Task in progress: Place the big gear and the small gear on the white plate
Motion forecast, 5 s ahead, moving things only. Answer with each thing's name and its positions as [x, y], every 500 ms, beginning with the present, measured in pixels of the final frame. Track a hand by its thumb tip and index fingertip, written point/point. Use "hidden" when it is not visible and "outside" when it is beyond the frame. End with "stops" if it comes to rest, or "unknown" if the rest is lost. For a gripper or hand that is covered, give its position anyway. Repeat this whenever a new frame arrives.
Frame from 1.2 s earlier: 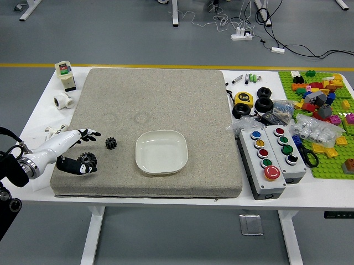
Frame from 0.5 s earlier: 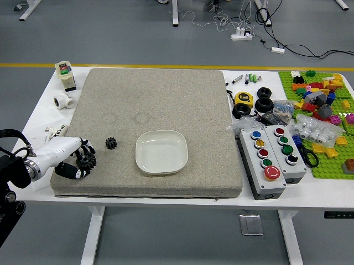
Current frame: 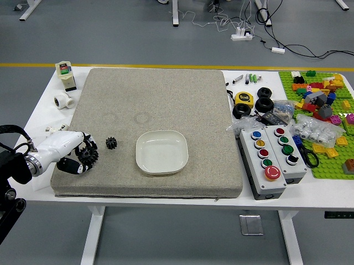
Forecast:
big dark gear: [88, 156] [128, 145] [152, 151] [162, 158] stops
white and black robot hand: [90, 167]/[96, 148] [129, 158]/[138, 139] [151, 162]/[161, 142] [152, 166]/[163, 132] [134, 150]/[140, 119] [108, 145]/[116, 128] [110, 143]/[118, 134] [110, 140]/[119, 130] [111, 143]/[124, 128] [112, 147]/[124, 130] [110, 147]/[120, 132]

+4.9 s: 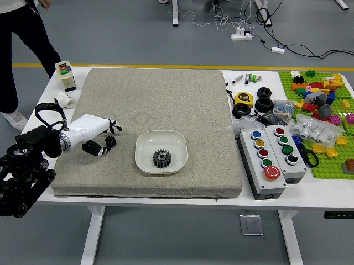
small dark gear: [111, 142] [111, 142] [123, 136] [148, 133] [161, 141] [158, 147] stops
white and black robot hand: [110, 147]/[121, 130] [109, 147]/[117, 137] [121, 142]/[129, 133] [145, 138]/[154, 130] [158, 147]/[169, 129] [161, 146]/[171, 112] [142, 123]/[138, 93] [84, 112]/[89, 91] [34, 105]/[57, 93] [24, 88]/[49, 89] [24, 90]/[48, 91]

